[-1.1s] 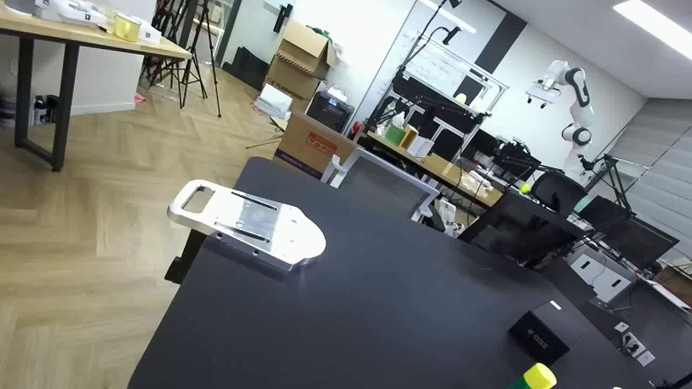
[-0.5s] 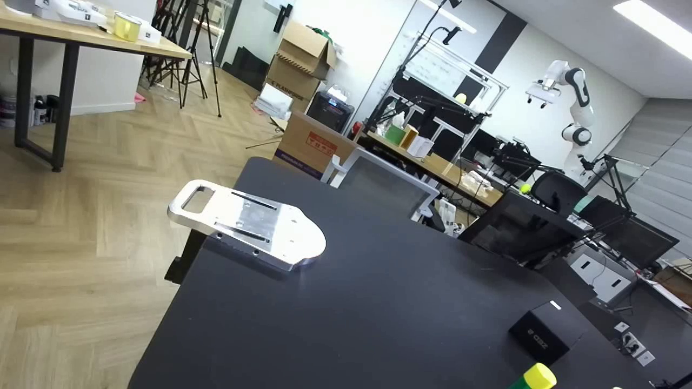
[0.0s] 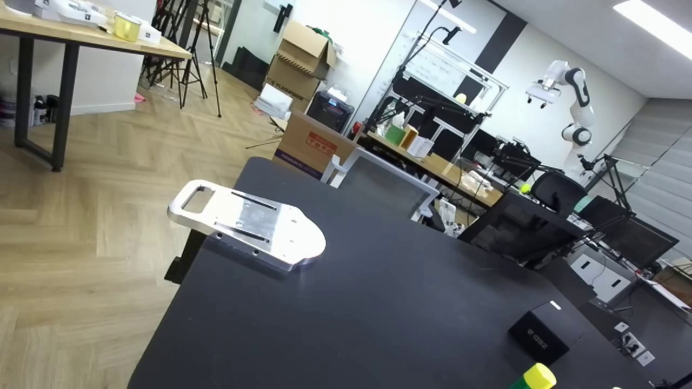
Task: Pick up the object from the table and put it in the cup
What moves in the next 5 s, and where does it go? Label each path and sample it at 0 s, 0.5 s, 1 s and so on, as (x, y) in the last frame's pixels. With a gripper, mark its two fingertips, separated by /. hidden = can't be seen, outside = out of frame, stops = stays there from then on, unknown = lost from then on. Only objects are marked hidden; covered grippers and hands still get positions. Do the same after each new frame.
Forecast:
green glue stick with yellow cap: (533, 381) (533, 381) (533, 381) (533, 381) (533, 381) (533, 381) (533, 382) (537, 377) (572, 360) (647, 358) hidden
black two-finger gripper: outside (595, 303)/(661, 352) (563, 324)/(621, 356) (558, 329)/(614, 360) (536, 351)/(593, 378) (527, 376)/(584, 388) (520, 378)/(566, 388) (532, 368)/(554, 380) (581, 341)/(601, 360) (652, 338)/(679, 362) outside

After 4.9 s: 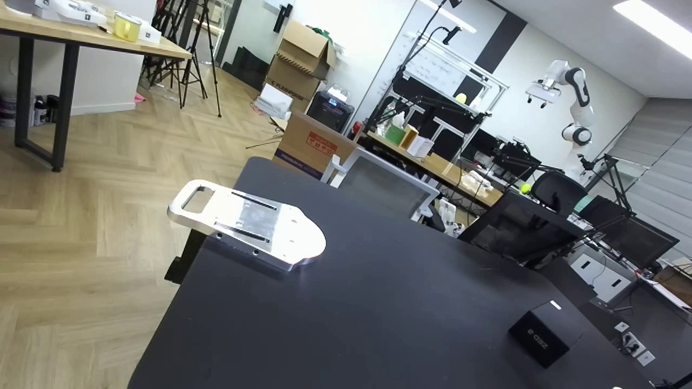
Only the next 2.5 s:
black two-finger gripper: outside outside outside outside (658, 378)/(691, 388) (645, 366)/(691, 388)

